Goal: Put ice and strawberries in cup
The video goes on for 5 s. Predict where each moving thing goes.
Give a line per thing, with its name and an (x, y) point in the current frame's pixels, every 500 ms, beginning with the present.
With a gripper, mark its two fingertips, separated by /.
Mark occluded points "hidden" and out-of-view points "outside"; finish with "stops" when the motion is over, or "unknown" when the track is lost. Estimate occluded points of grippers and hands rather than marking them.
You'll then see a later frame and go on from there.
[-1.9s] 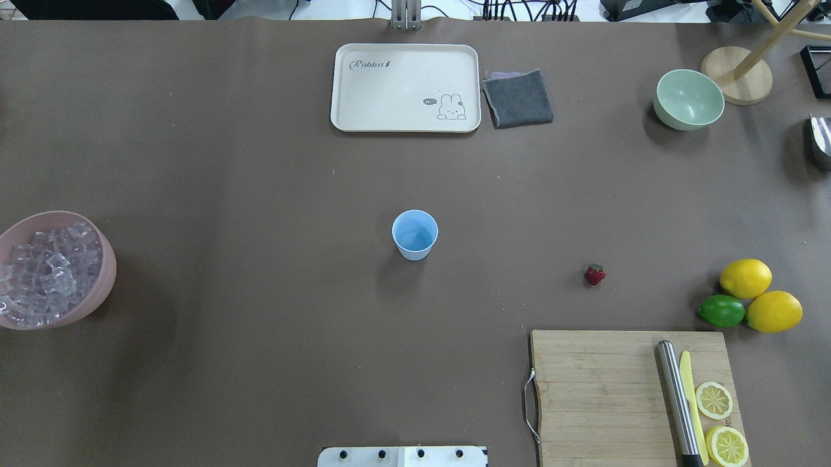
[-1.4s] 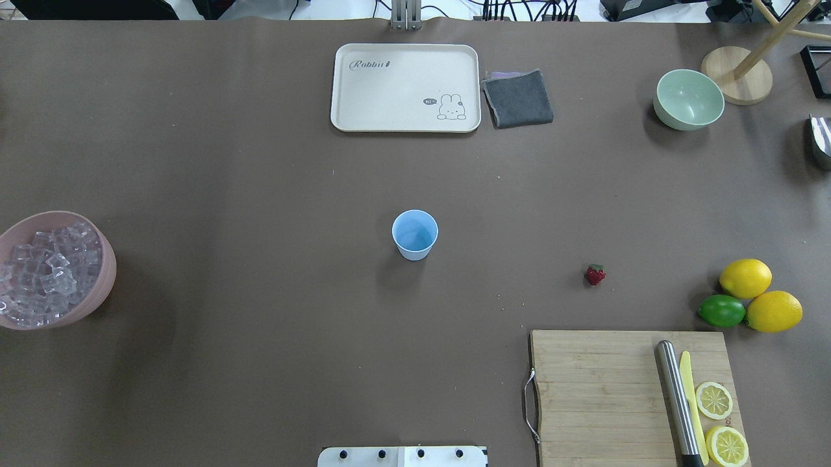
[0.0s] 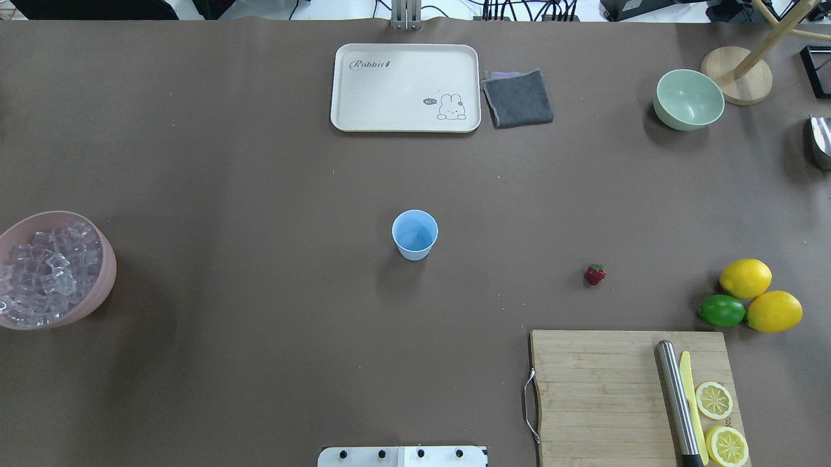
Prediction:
robot's left gripper: outside outside outside outside outside outside outside/(4, 192) outside/(6, 211) outside/(30, 260) (24, 256)/(65, 265) (38, 250)/(77, 258)
robot's right gripper: outside outside (747, 169)/(806, 176) (646, 209)/(700, 215) (640, 201)/(693, 206) (645, 193)/(698, 198) stops

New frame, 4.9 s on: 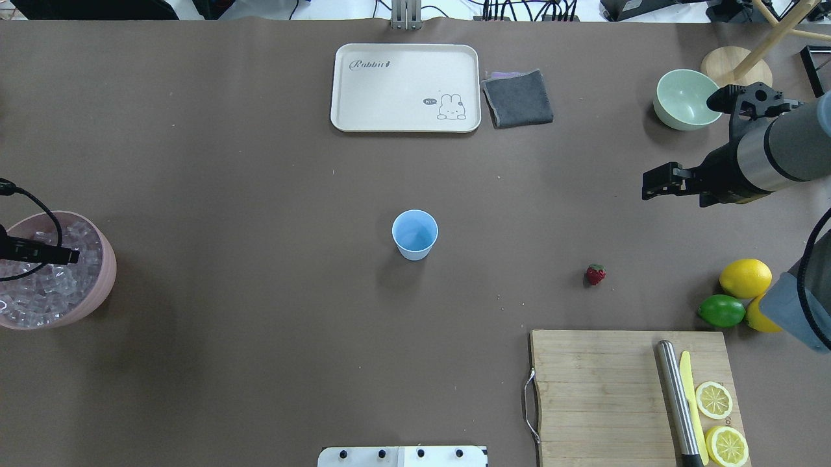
robot's left gripper: (37, 250)/(77, 258) (39, 251)/(75, 258) (46, 252)/(71, 257) (62, 254)/(63, 254) (54, 245)/(54, 245) (31, 238)/(61, 244) (32, 246)/(75, 256) (39, 257)/(82, 268) (40, 268)/(82, 279) (40, 273)/(80, 284) (54, 278)/(79, 285)

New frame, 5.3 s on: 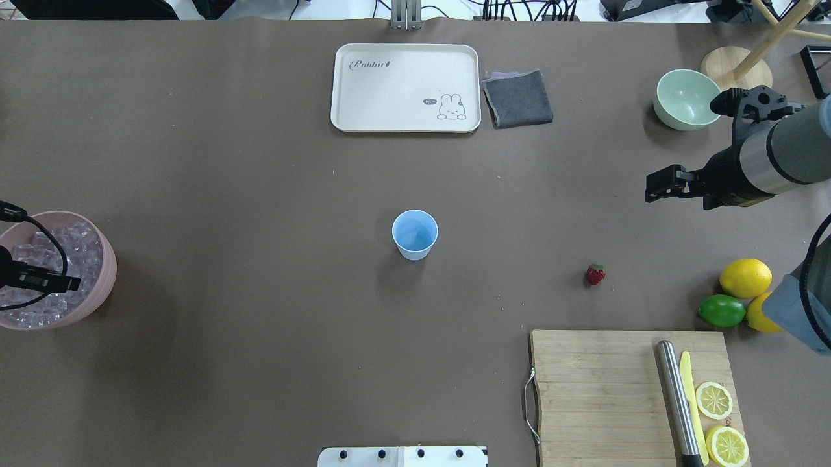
clear ice cube: (61, 288) (62, 289) (64, 286) (75, 255) (95, 202) (187, 182) (315, 194) (385, 226) (407, 231) (411, 222) (413, 223)
robot's left gripper: (58, 279)/(78, 284) (60, 278)/(79, 283) (63, 276)/(82, 281) (60, 258)/(79, 263) (78, 198)/(95, 201) (190, 165)/(207, 163) (317, 187)/(336, 183) (388, 225)/(408, 221) (399, 225)/(419, 222) (403, 213)/(423, 210) (402, 214)/(423, 210)

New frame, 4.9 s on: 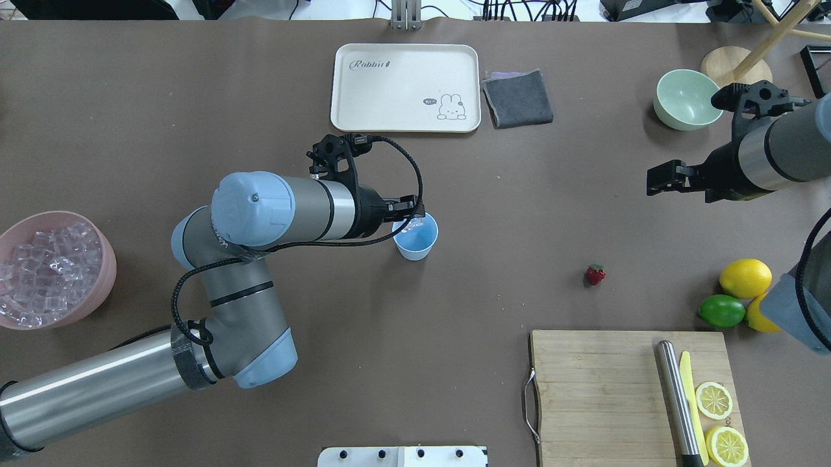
robot's left gripper: (403, 213)/(423, 210) (388, 216)/(430, 210) (377, 211)/(422, 204) (304, 210)/(357, 207) (188, 195)/(245, 203) (96, 196)/(150, 210) (43, 233)/(91, 247) (12, 248)/(58, 261) (16, 252)/(55, 264) (32, 264)/(67, 275) (41, 283)/(73, 294)

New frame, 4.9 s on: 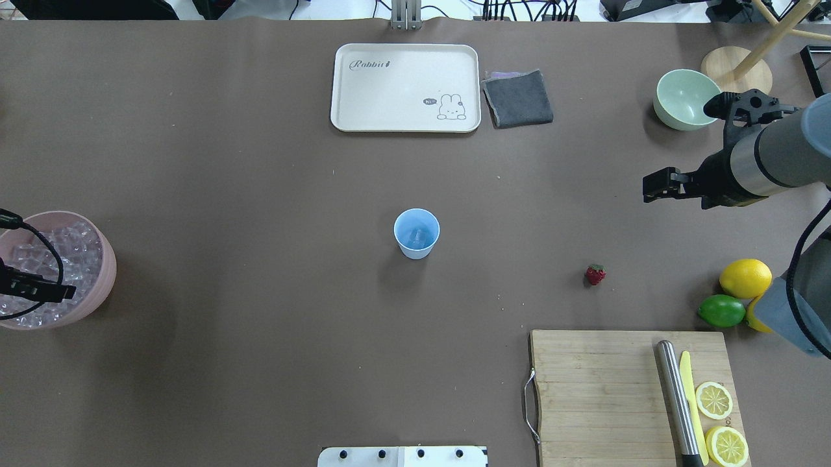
clear ice cube: (57, 302) (57, 302) (57, 302) (57, 302) (58, 300) (61, 285) (84, 245) (139, 202) (248, 205) (335, 214) (385, 225)
robot's left gripper: (40, 281)/(73, 291) (44, 290)/(73, 300) (49, 294)/(70, 302) (53, 296)/(67, 301) (56, 292)/(70, 297) (59, 275)/(72, 279) (81, 232)/(93, 236) (138, 188)/(150, 190) (249, 193)/(262, 193) (340, 206)/(354, 205) (384, 217)/(398, 216)

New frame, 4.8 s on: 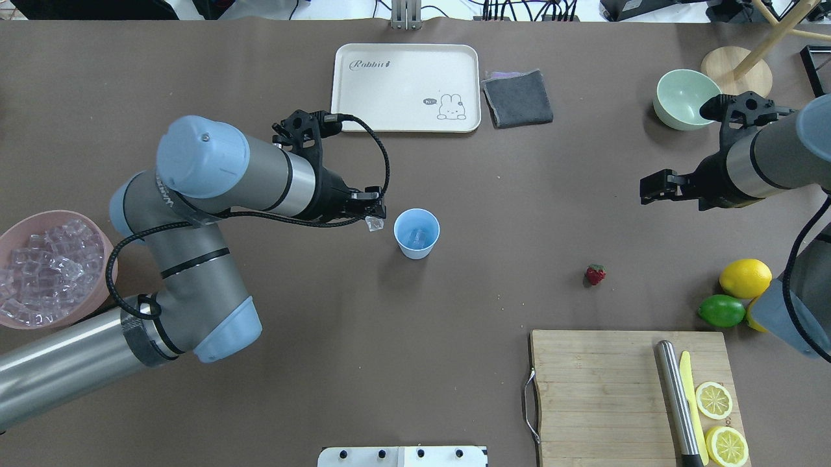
clear ice cube: (374, 222) (401, 230) (415, 233) (423, 230) (424, 230) (426, 233) (423, 226) (415, 229) (412, 237) stops
robot's left gripper: (368, 213)/(382, 212) (395, 221)/(409, 219) (405, 225)/(419, 224) (414, 217)/(428, 216) (405, 200)/(420, 200) (416, 219)/(430, 219) (409, 207)/(423, 206) (394, 207)/(433, 205) (350, 200)/(399, 198) (216, 165)/(270, 175) (1, 116)/(52, 140)
robot's right gripper: (646, 195)/(700, 201) (645, 197)/(699, 202) (639, 202)/(692, 206) (636, 205)/(688, 208) stops

